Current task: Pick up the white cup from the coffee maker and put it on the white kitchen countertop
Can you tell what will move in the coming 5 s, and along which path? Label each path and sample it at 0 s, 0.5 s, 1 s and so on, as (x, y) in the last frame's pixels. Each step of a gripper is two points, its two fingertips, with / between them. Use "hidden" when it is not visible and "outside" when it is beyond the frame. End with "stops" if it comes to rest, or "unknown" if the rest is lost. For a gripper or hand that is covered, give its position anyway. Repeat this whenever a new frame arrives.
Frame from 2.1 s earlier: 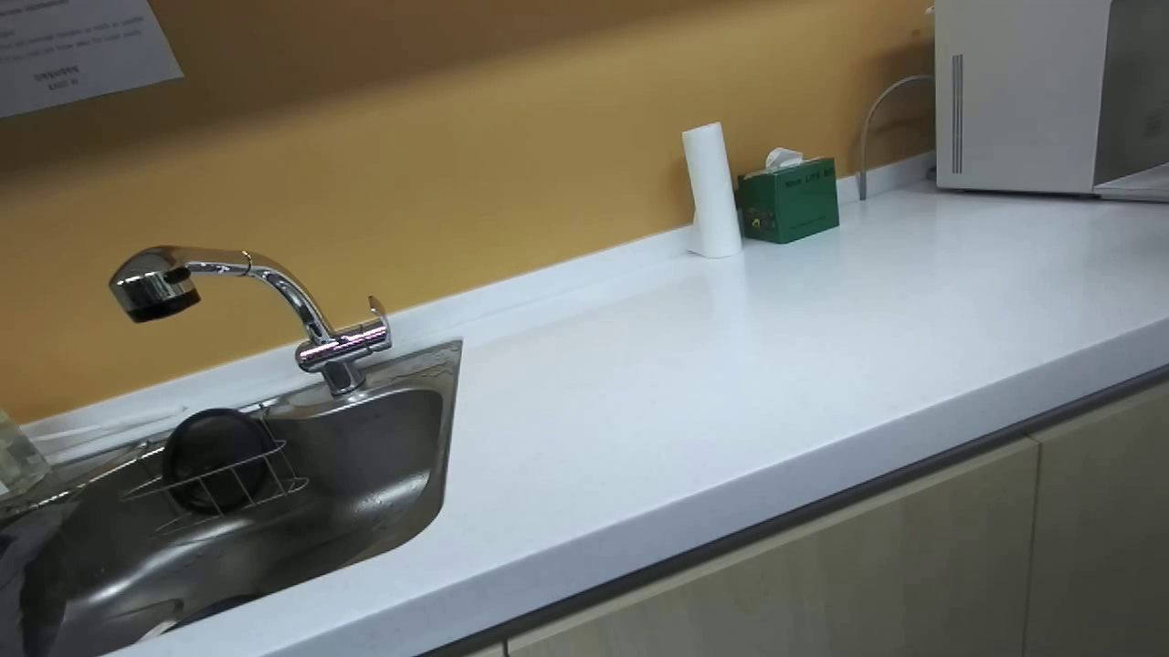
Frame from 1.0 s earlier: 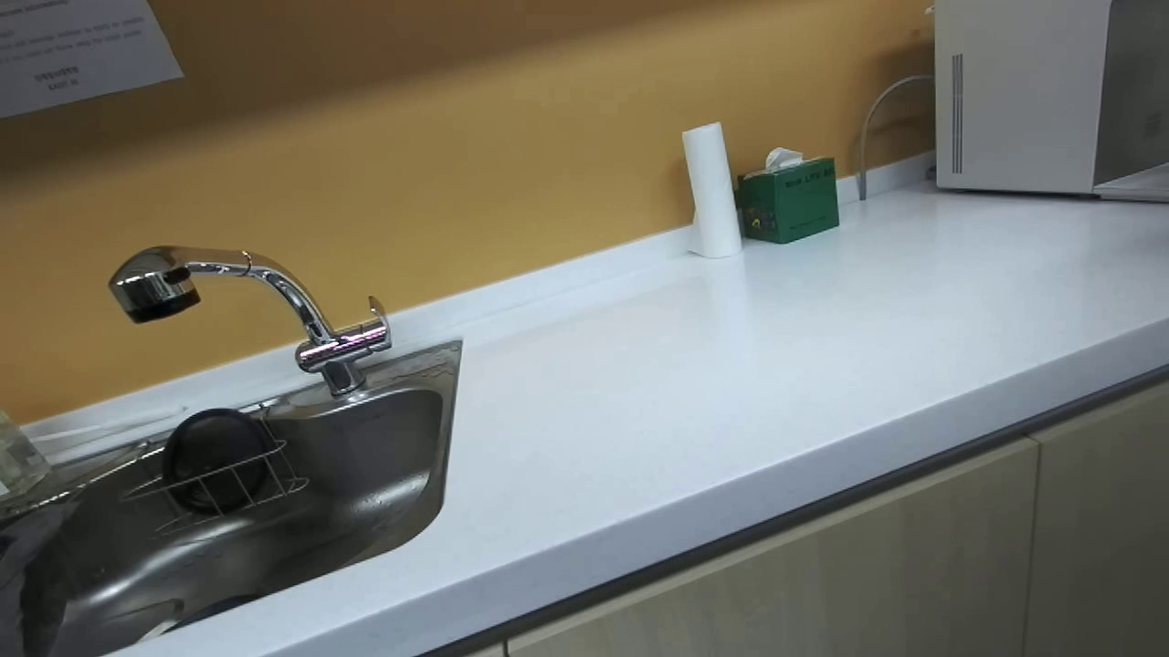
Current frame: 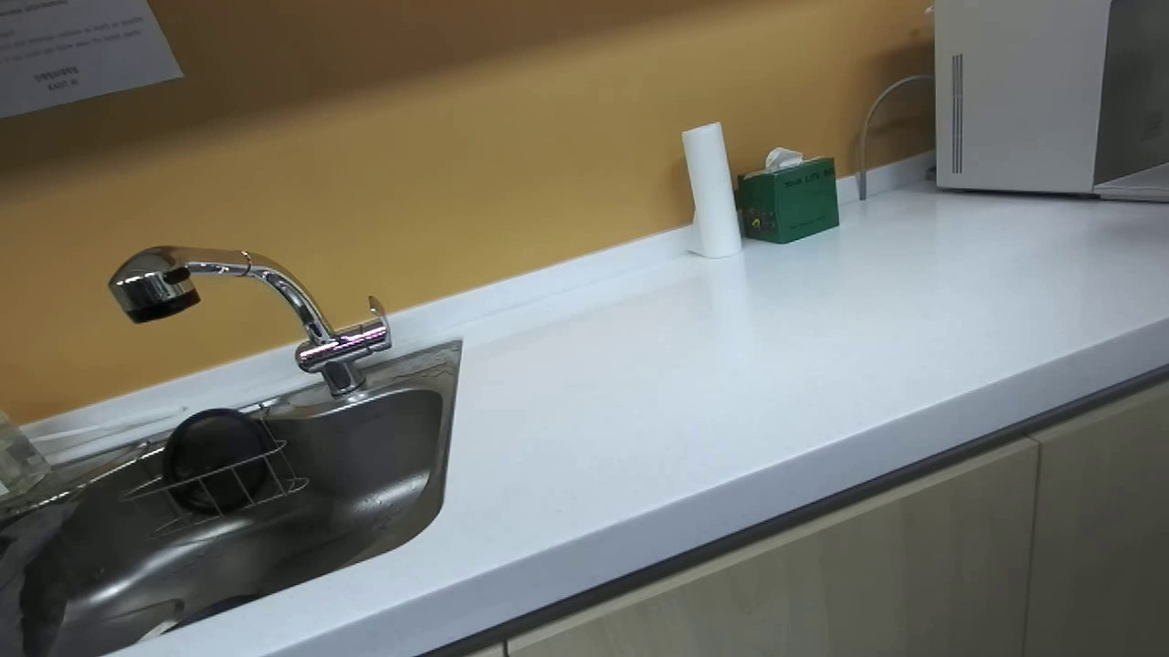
white cup: hidden hidden hidden hidden (1165, 146) (1159, 135) (1153, 125) (1161, 125) (1158, 153) (1149, 168) (1145, 168)
black robot gripper: outside outside outside outside (1164, 139)/(1167, 120) (1156, 133)/(1167, 116) (1148, 127)/(1167, 111) (1161, 128)/(1167, 113) (1153, 156)/(1167, 139) (1136, 175)/(1165, 156) (1130, 169)/(1162, 150)

